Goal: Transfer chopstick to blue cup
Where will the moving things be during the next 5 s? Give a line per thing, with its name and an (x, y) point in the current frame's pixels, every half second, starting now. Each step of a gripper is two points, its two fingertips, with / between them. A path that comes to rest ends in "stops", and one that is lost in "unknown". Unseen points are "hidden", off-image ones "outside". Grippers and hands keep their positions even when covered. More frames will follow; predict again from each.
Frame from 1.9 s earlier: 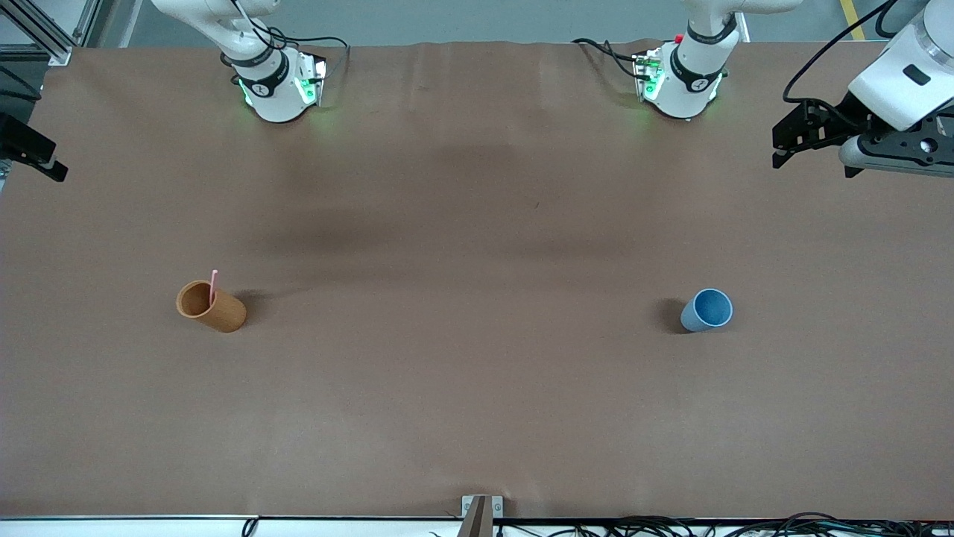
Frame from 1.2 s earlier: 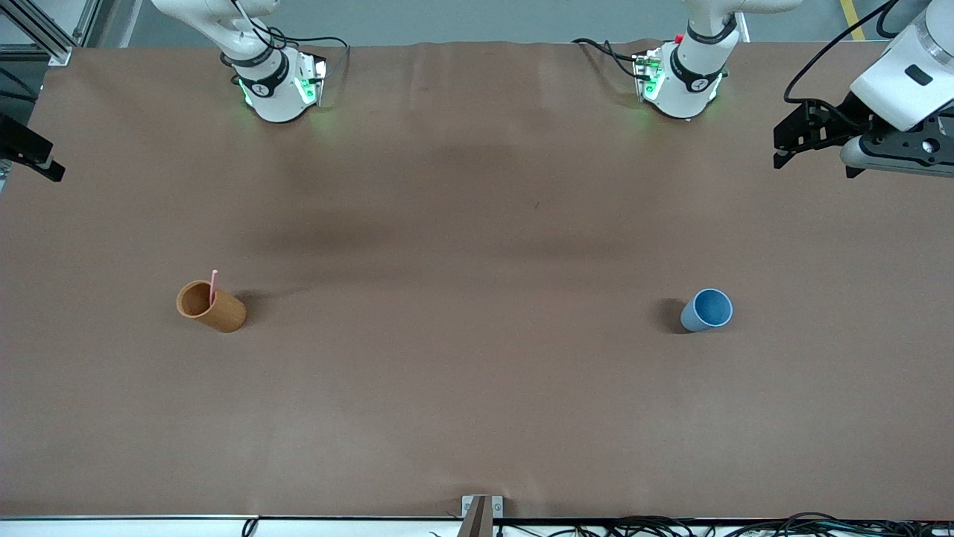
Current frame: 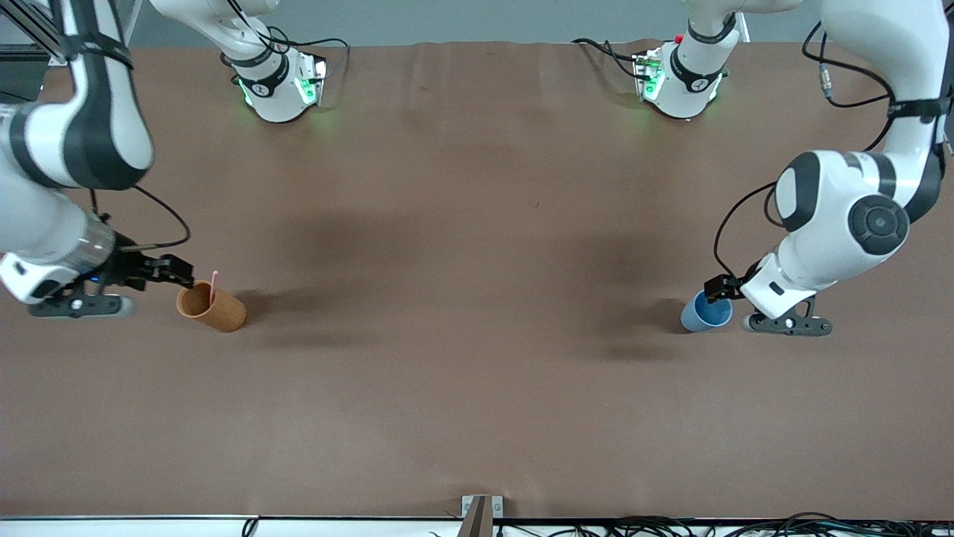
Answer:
blue cup: (707, 310) (707, 310) (707, 312) (686, 315) (578, 298) (502, 287) (495, 292) stops
pink chopstick: (212, 292) (212, 292) (212, 292) (212, 292) (212, 292) (212, 292) (212, 292) (212, 294) (198, 297) (211, 262) (350, 245)
robot's left gripper: (712, 299)/(758, 303) (708, 316)/(748, 317) (715, 315)/(725, 315) (719, 323)/(722, 323) (580, 294)/(582, 293) (511, 282)/(513, 281) (509, 288)/(510, 287) (495, 296)/(515, 287) (585, 308)/(633, 294) (751, 257)/(812, 258) (806, 179)/(874, 185)
robot's right gripper: (142, 285)/(187, 284) (186, 279)/(226, 274) (193, 274)/(227, 268) (194, 278)/(216, 273) (199, 279)/(215, 275) (203, 280)/(218, 277) (206, 285)/(221, 281) (205, 287)/(210, 286) (154, 275)/(160, 274) (153, 241)/(160, 240) (318, 214)/(323, 214)

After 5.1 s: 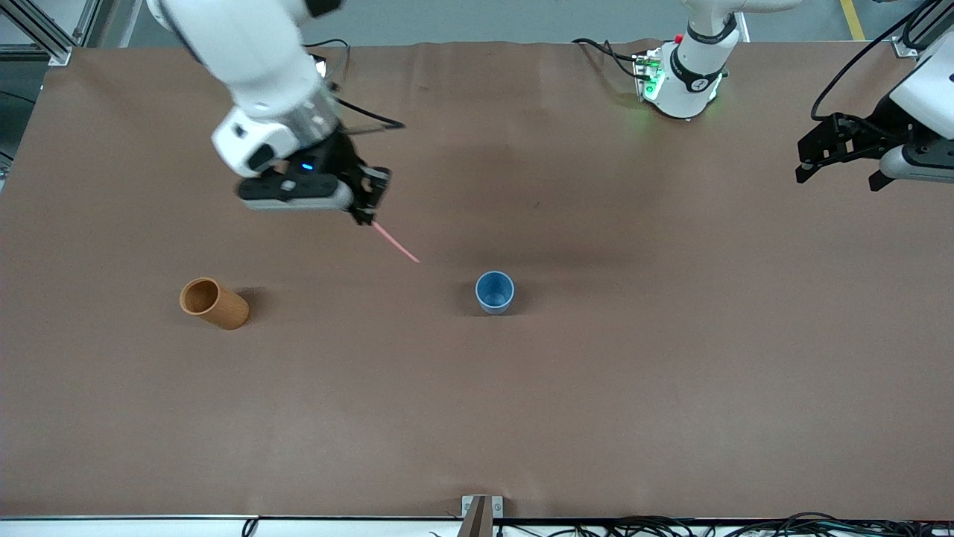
pink chopstick: (394, 242) (471, 276) (483, 277) (488, 277) (490, 277) (487, 267) stops
robot's right gripper: (363, 221)/(368, 221) (453, 256)/(459, 256) (473, 254)/(478, 255) (481, 272)/(486, 272) (463, 277)/(500, 278) (369, 274)/(425, 283) (146, 260)/(208, 272) (24, 214)/(88, 224) outside/(40, 174) outside/(59, 176) outside/(63, 183)

